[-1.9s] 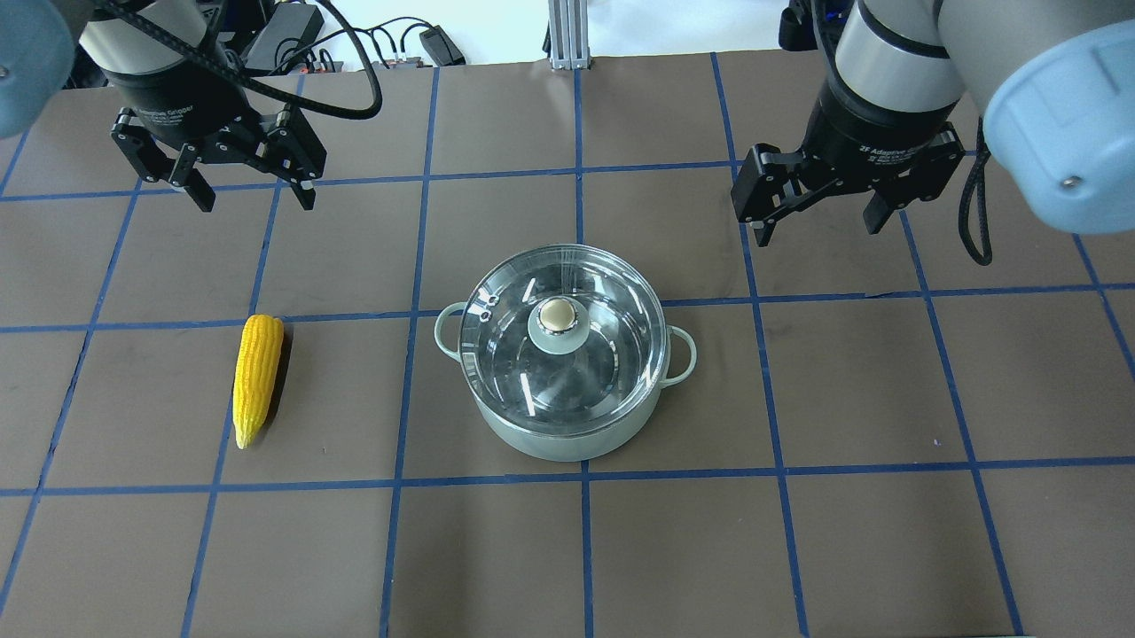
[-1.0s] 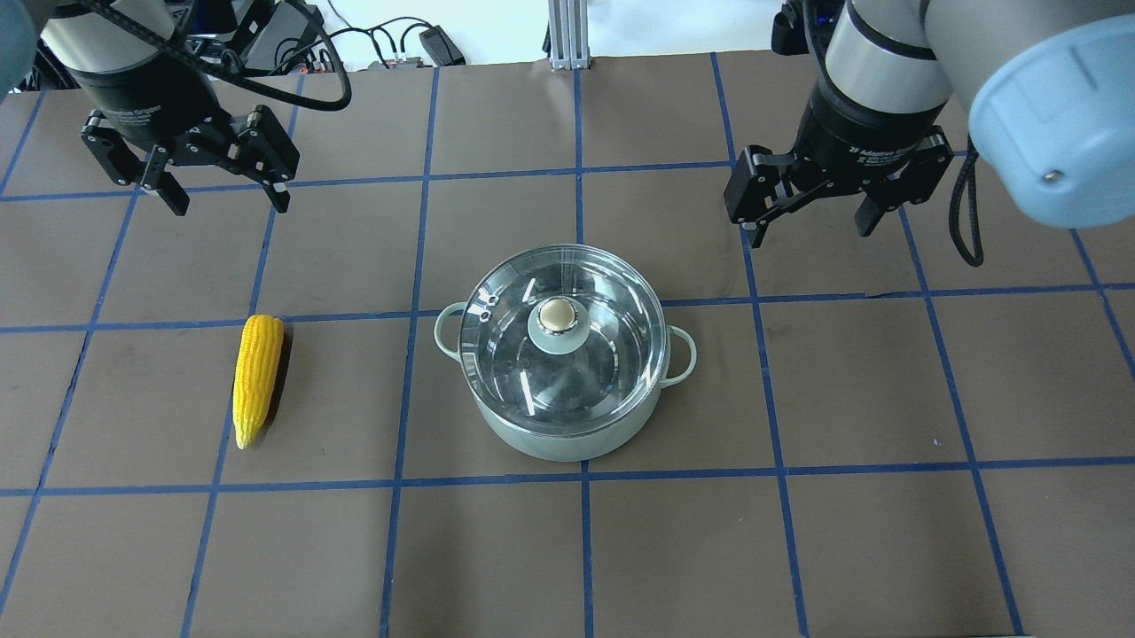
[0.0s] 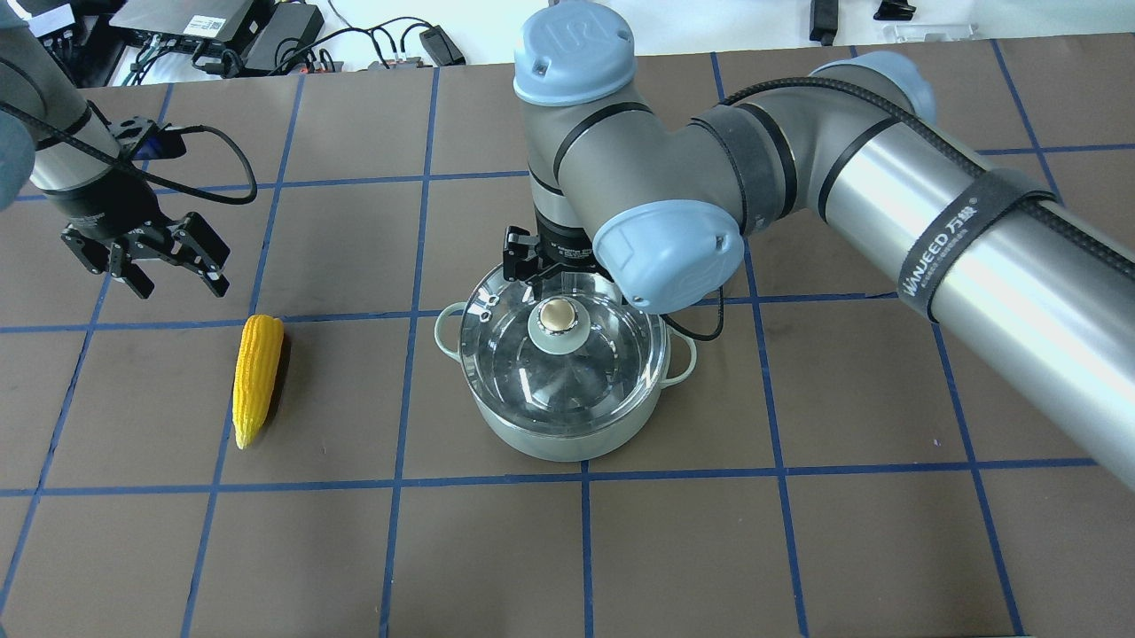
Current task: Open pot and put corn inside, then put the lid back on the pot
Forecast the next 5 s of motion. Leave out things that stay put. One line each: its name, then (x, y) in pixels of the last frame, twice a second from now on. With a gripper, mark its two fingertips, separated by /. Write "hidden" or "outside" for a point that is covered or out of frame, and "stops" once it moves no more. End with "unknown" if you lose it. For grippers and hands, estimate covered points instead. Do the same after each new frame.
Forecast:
yellow corn cob: (257, 379) (257, 379) (257, 379) (257, 380) (247, 375) (239, 354) (254, 325) (372, 295) (488, 319) (530, 335) (550, 345)
glass pot lid: (564, 339) (564, 339) (564, 339) (565, 339) (566, 335) (625, 302) (726, 258) (793, 257) (803, 264) stops
robot's left gripper: (144, 285)/(215, 283) (193, 325)/(255, 323) (222, 345)/(279, 342) (238, 355)/(291, 352) (255, 356)/(281, 354) (223, 336)/(252, 334) (236, 293)/(263, 292) (369, 260)/(399, 258) (466, 280)/(495, 276) (515, 296)/(544, 293) (545, 312)/(572, 310)
robot's right gripper: (548, 291)/(628, 294) (532, 314)/(610, 320) (530, 318)/(604, 324) (542, 324)/(593, 328) (546, 323)/(587, 327) (556, 297)/(599, 300) (682, 240)/(732, 241) (779, 232)/(832, 233) (787, 240)/(840, 241) stops

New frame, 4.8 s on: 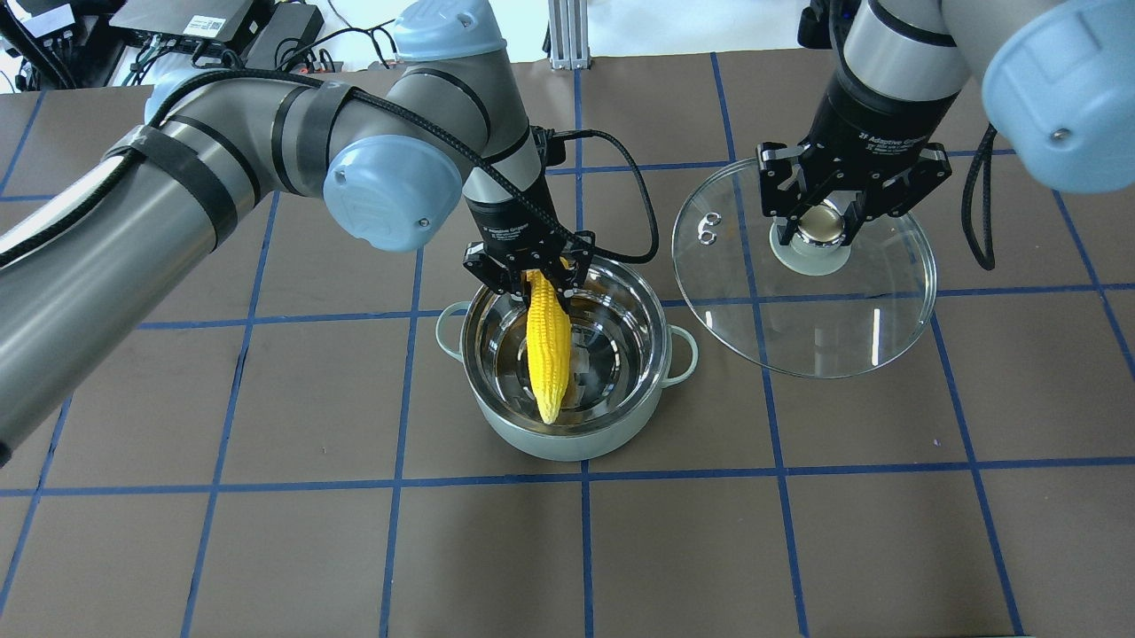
glass pot lid: (803, 266) (803, 266) (799, 267) (737, 279) (638, 300) (571, 324) (562, 340) stops
robot's left gripper: (537, 310)/(566, 308) (549, 314)/(578, 312) (493, 291)/(564, 292) (381, 205)/(457, 202) (262, 141)/(348, 134) (229, 129)/(322, 120) (236, 150)/(329, 142) (239, 158)/(332, 150) (241, 161)/(333, 154) (243, 173)/(335, 165) (243, 177)/(335, 169)
robot's right gripper: (787, 241)/(841, 242) (787, 240)/(840, 241) (786, 240)/(839, 241) (760, 249)/(813, 250) (619, 276)/(666, 279) (558, 294)/(601, 299) (537, 323)/(580, 326) stops

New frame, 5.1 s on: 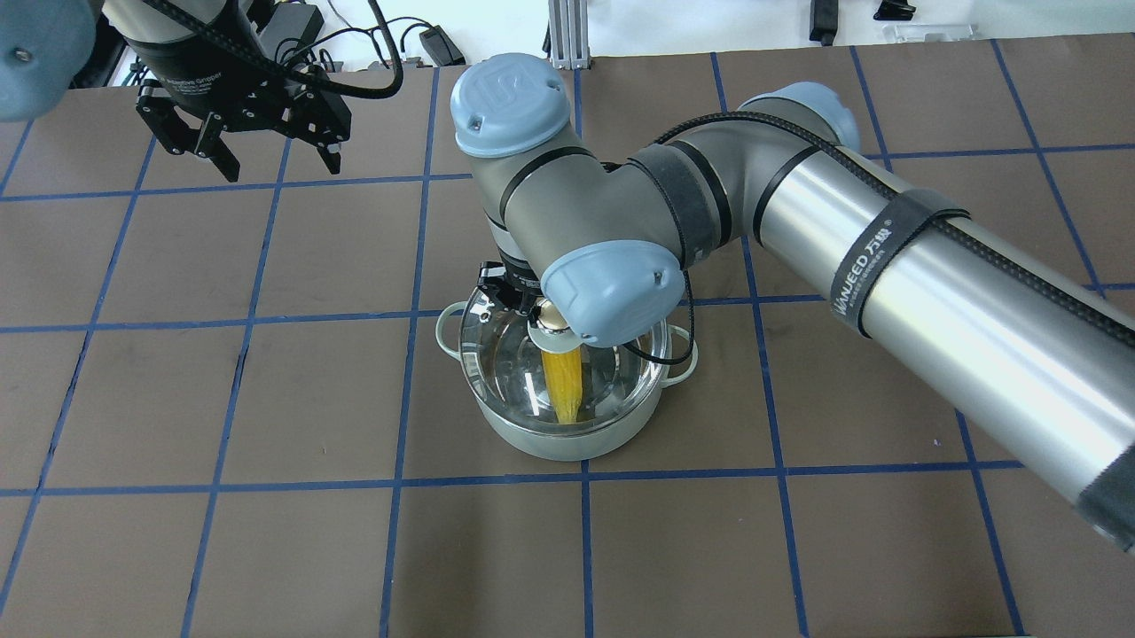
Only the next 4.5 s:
robot's left gripper: (243, 176)/(335, 168) (236, 190)/(331, 182) (237, 208)/(332, 200) (237, 209)/(331, 202) (237, 209)/(331, 203) stops
robot's right gripper: (542, 323)/(583, 325) (544, 324)/(584, 327) (534, 317)/(602, 320) (604, 264)/(692, 268) (764, 237)/(871, 235) (780, 252)/(890, 250) stops

